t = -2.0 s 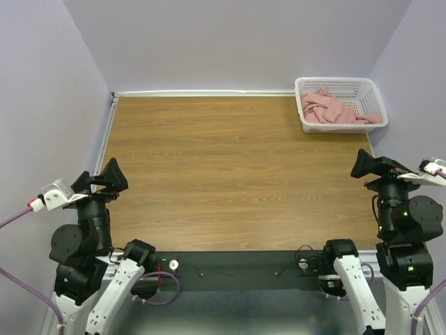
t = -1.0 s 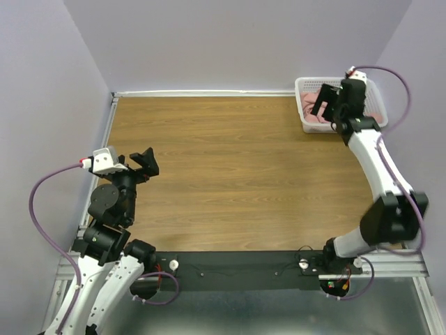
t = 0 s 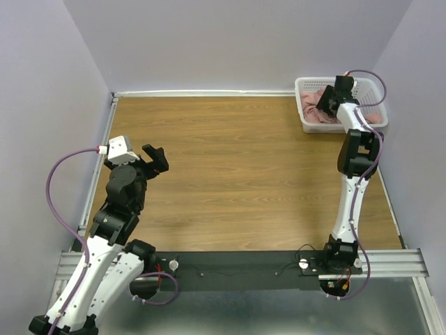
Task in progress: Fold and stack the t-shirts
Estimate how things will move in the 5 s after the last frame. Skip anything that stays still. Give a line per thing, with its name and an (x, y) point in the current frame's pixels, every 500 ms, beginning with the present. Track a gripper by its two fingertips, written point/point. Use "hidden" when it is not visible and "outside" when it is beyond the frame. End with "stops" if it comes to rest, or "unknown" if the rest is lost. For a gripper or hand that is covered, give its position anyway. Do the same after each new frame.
pink t-shirt: (333, 110) (335, 94) (288, 107) (208, 141) (231, 138) (231, 138) (231, 138) (232, 138) (233, 139) (232, 152) (231, 168)
robot's left gripper: (138, 156)/(161, 148) (138, 149)/(161, 141) (135, 146)/(159, 139) (128, 155)/(152, 147) (145, 155)/(168, 148) (146, 151)/(167, 145) (160, 145)/(180, 141) (175, 147)/(194, 147) (189, 149)/(189, 149) (174, 116)/(174, 116) (177, 136)/(177, 136)
robot's right gripper: (319, 108)/(332, 113) (334, 91)/(334, 91) (305, 8)/(305, 8) (221, 94)/(221, 94) (249, 89)/(269, 89) (225, 159)/(240, 154) (222, 166)/(238, 161) (217, 168)/(233, 164) (225, 166)/(225, 166) (269, 118)/(269, 118) (262, 130)/(262, 130)

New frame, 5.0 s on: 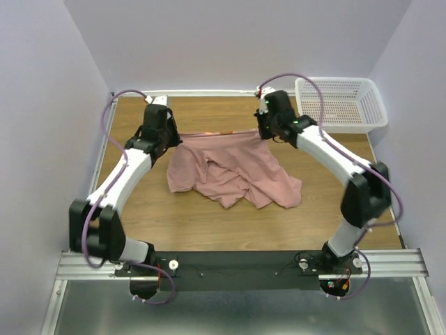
robot's left gripper: (177, 136)/(177, 136) (152, 139)/(170, 133) (151, 182)/(165, 176) (157, 185)/(169, 181) (163, 180)/(169, 179) (166, 177)/(166, 177) (164, 166)/(164, 166) (158, 158)/(158, 158) stops
robot's right gripper: (262, 130)/(262, 130) (267, 136)/(287, 132) (276, 160)/(298, 158) (277, 164)/(299, 163) (277, 164)/(299, 163) (282, 178)/(302, 180) (283, 199)/(300, 206) (290, 194)/(290, 194) (294, 161)/(308, 167) (293, 160)/(306, 167) (291, 155)/(299, 165)

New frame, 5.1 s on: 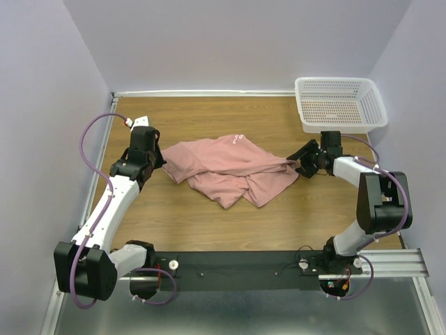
pink t-shirt: (230, 168) (230, 168) (230, 168) (230, 168) (228, 161) (213, 110) (195, 95) (201, 147) (211, 174) (220, 174) (222, 173)
robot's left gripper: (158, 158)/(158, 158) (158, 158)/(158, 158) (158, 158)/(158, 158) (158, 158)/(158, 158) (155, 153)/(155, 153) (114, 53)/(114, 53) (22, 41)/(22, 41) outside (131, 99)/(131, 99) (149, 104)/(149, 104) (148, 102)/(148, 102)
robot's right gripper: (288, 158)/(295, 169) (288, 155)/(293, 166) (290, 158)/(292, 165) (294, 159)/(294, 160) (300, 157)/(300, 157) (323, 66)/(323, 66) (343, 54)/(343, 54) (361, 69)/(361, 69) (304, 115)/(304, 115) (294, 117)/(294, 117) (292, 107)/(292, 107)

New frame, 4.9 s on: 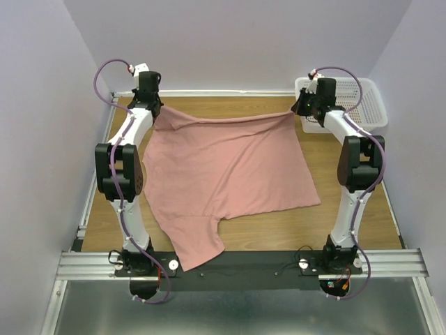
robot's left gripper: (149, 103)/(149, 103) (129, 99)/(147, 90) (138, 159)/(149, 152) (155, 185)/(160, 181) (151, 184)/(156, 181) (142, 185)/(152, 177) (149, 172)/(165, 164) (150, 179)/(166, 171) (146, 175)/(162, 167) (141, 173)/(157, 164) (150, 173)/(165, 165)
robot's right gripper: (292, 109)/(292, 109) (287, 92)/(302, 95) (285, 135)/(299, 139) (296, 178)/(303, 182) (302, 192)/(309, 198) (308, 199)/(316, 205) (255, 190)/(265, 190) (253, 197)/(263, 195) (224, 213)/(233, 208) (222, 224)/(233, 219) (263, 166)/(275, 167)

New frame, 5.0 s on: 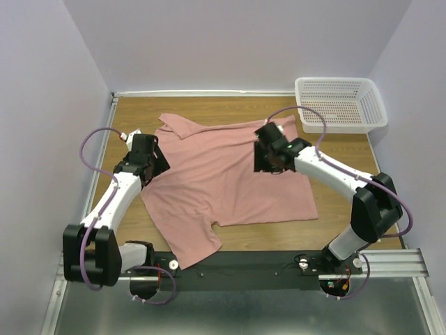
pink t-shirt: (219, 179) (219, 179) (219, 182) (219, 198) (219, 201) stops
robot's left gripper: (147, 174)/(164, 166) (157, 163)/(171, 156) (152, 173)/(165, 167) (147, 193)/(159, 185) (154, 152)/(169, 139) (169, 146)/(183, 134) (172, 148)/(186, 135) (183, 137)/(195, 125) (197, 121)/(208, 108) (180, 136)/(191, 124) (183, 140)/(191, 133)
robot's right gripper: (254, 171)/(266, 171) (277, 167)/(288, 168) (277, 176)/(288, 178) (280, 199)/(291, 201) (269, 162)/(288, 167) stops

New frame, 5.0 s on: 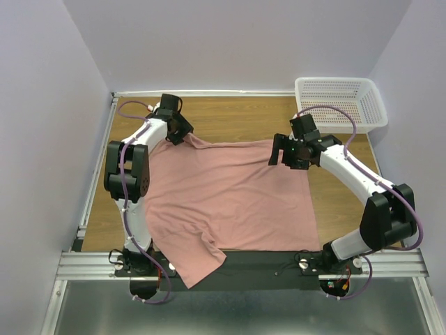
robot's left gripper: (183, 140)/(191, 133) (189, 138)/(189, 138) (201, 114)/(201, 114) (192, 115)/(206, 105) (158, 149)/(167, 142) (151, 163)/(158, 156) (149, 177)/(158, 168) (143, 156)/(158, 147) (149, 162)/(162, 157) (152, 163)/(164, 159) (160, 158)/(162, 158)
robot's right gripper: (271, 163)/(290, 167) (271, 164)/(290, 168) (273, 164)/(292, 167) (274, 153)/(291, 155) (285, 152)/(296, 155) (293, 167)/(302, 171) (297, 177)/(308, 182) (298, 153)/(310, 158) stops

